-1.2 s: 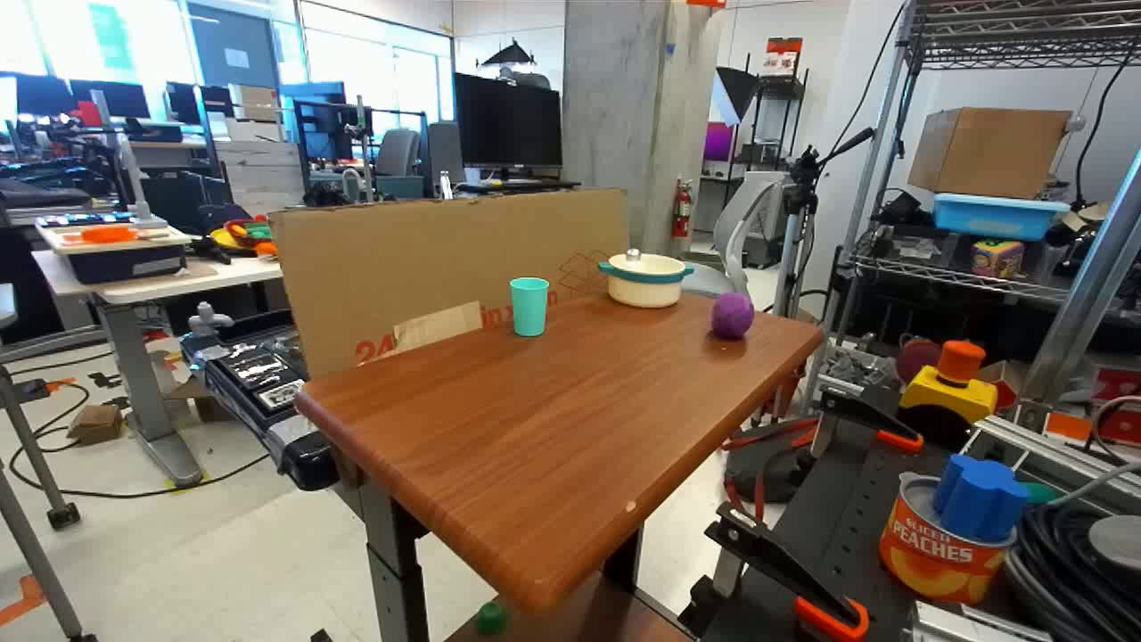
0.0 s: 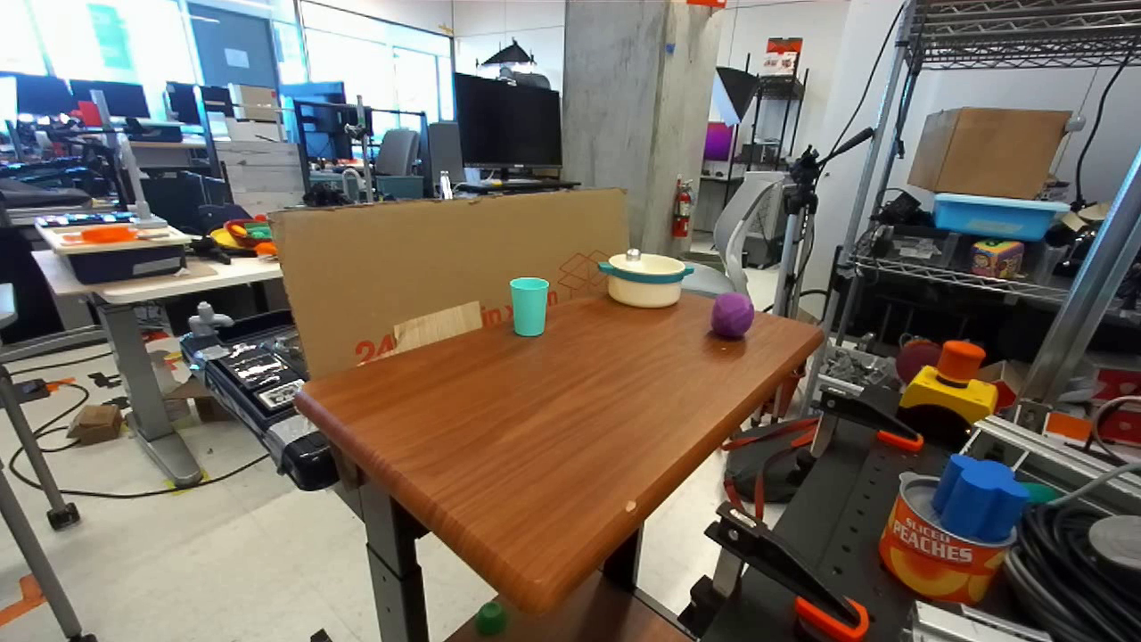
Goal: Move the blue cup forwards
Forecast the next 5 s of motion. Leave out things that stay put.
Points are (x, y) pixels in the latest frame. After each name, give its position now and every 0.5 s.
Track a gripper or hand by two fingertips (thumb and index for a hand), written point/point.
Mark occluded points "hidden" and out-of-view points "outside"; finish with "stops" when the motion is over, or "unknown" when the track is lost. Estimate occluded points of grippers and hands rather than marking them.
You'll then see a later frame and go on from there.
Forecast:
teal plastic cup: (530, 307) (530, 307) (530, 307) (530, 307) (530, 307) (527, 307) (531, 302) (554, 301) (596, 333) (635, 366) (635, 366)
human hand: outside outside (1059, 307)/(1034, 319) (1097, 320)/(1077, 331) (1125, 333)/(1120, 364) (1131, 325)/(1132, 362) outside outside outside outside outside
gripper: outside (663, 127)/(600, 96) (568, 207)/(503, 201) (548, 247)/(487, 252) (547, 280)/(487, 289) (545, 295)/(505, 307) (541, 294)/(515, 304) (567, 286)/(541, 297) (631, 340)/(609, 356) (648, 348)/(626, 371) (698, 340)/(670, 389)

